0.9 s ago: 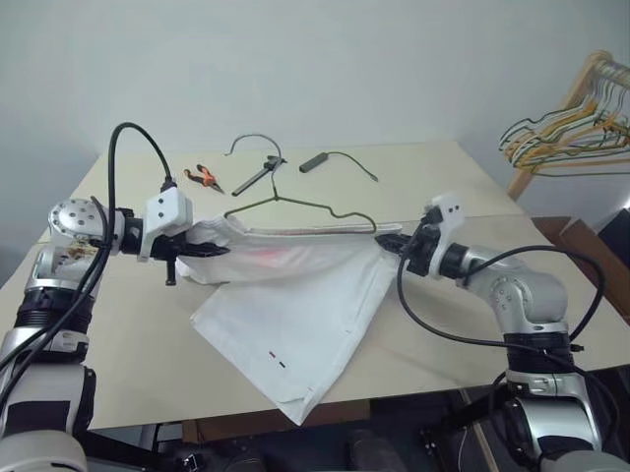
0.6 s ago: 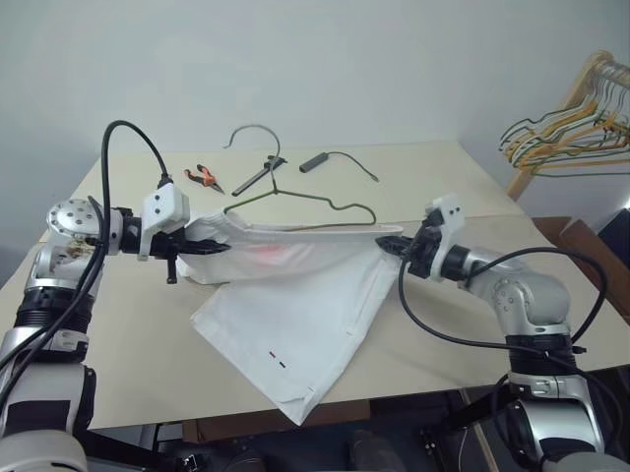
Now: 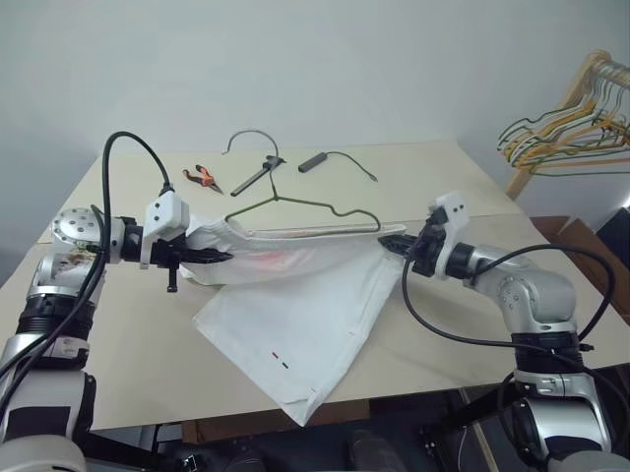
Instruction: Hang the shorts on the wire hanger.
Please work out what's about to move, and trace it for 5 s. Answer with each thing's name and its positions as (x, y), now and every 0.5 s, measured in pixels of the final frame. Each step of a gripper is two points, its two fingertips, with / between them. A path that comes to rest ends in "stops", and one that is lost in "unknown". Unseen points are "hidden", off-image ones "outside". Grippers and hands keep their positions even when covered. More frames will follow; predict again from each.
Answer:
white shorts: (295, 303) (297, 304) (317, 278) (321, 277) (325, 276) (328, 284) (329, 288) (349, 286) (433, 275) (518, 264) (576, 290)
green wire hanger: (293, 202) (293, 214) (305, 209) (312, 207) (318, 206) (321, 210) (327, 216) (365, 215) (485, 217) (605, 218) hidden
left gripper: (233, 257)/(230, 253) (234, 261)/(231, 257) (247, 251)/(244, 247) (255, 248)/(252, 245) (263, 246)/(260, 243) (266, 248)/(263, 244) (268, 245)/(265, 237) (278, 220)/(271, 195) (332, 185)/(313, 154) (387, 149)/(355, 113) (382, 153)/(348, 116)
right gripper: (378, 240)/(381, 237) (380, 238)/(383, 235) (376, 224)/(379, 220) (391, 231)/(402, 210) (408, 220)/(424, 188) (382, 239)/(388, 226) (372, 251)/(375, 246) (402, 265)/(405, 259) (489, 272)/(491, 266) (575, 278)/(578, 272) outside

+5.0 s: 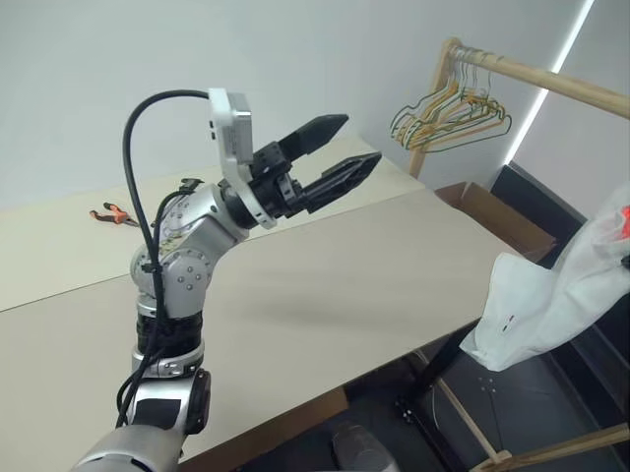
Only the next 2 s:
white shorts: (576, 290) (581, 305) (589, 329) (583, 338) (581, 379)
left gripper: (382, 153)/(348, 116) (376, 156)/(343, 118) (368, 160)/(334, 120) (352, 159)/(315, 119) (294, 242)/(260, 202)

